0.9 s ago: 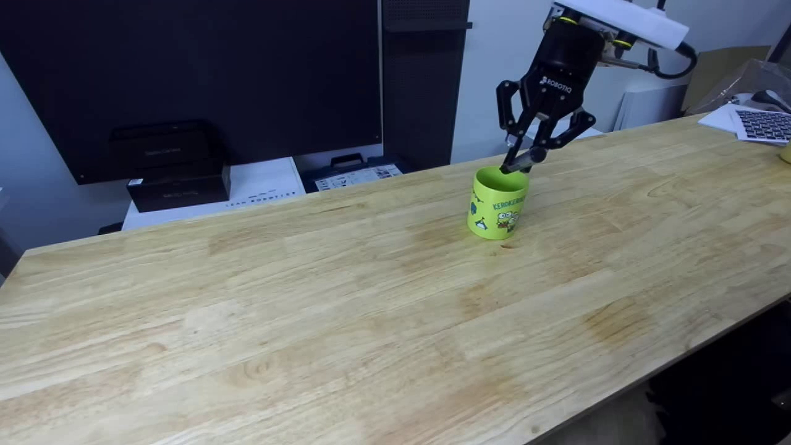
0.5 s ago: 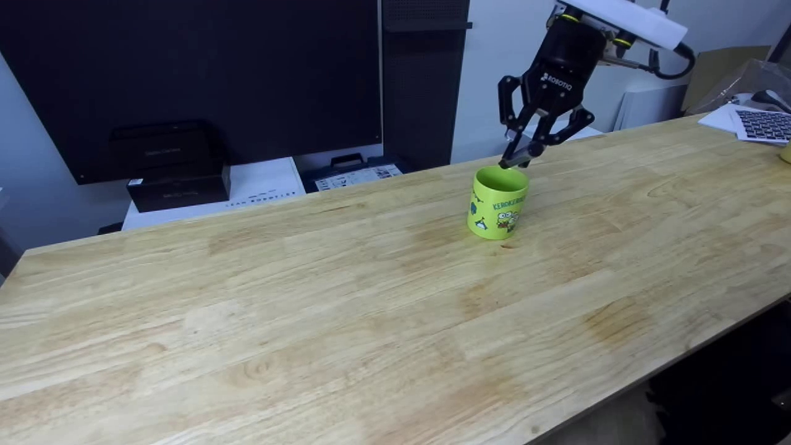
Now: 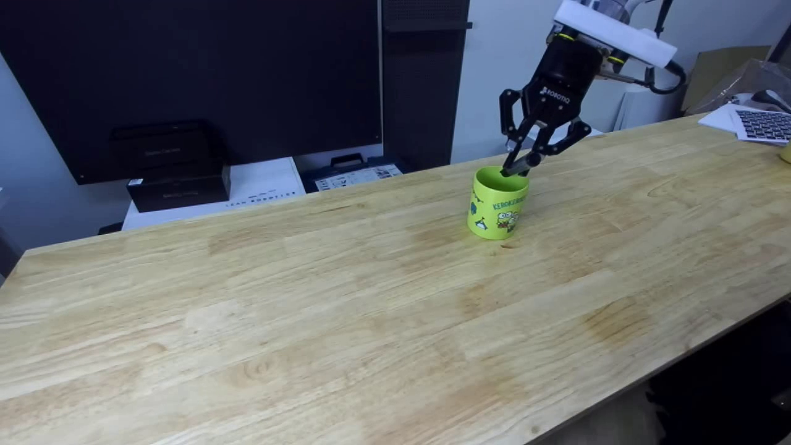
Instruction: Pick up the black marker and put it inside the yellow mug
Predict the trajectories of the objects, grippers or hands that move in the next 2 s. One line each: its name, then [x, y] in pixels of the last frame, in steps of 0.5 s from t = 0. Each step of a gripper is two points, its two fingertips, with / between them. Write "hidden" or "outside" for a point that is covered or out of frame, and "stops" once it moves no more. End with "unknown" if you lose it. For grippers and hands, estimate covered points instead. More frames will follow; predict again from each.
black marker: [520, 166] [515, 173] [509, 183] [504, 193] [499, 201]
gripper: [521, 177]/[509, 171] [517, 183]/[505, 178] [513, 174]/[485, 161] [513, 142]/[467, 122] [511, 93]/[464, 75]

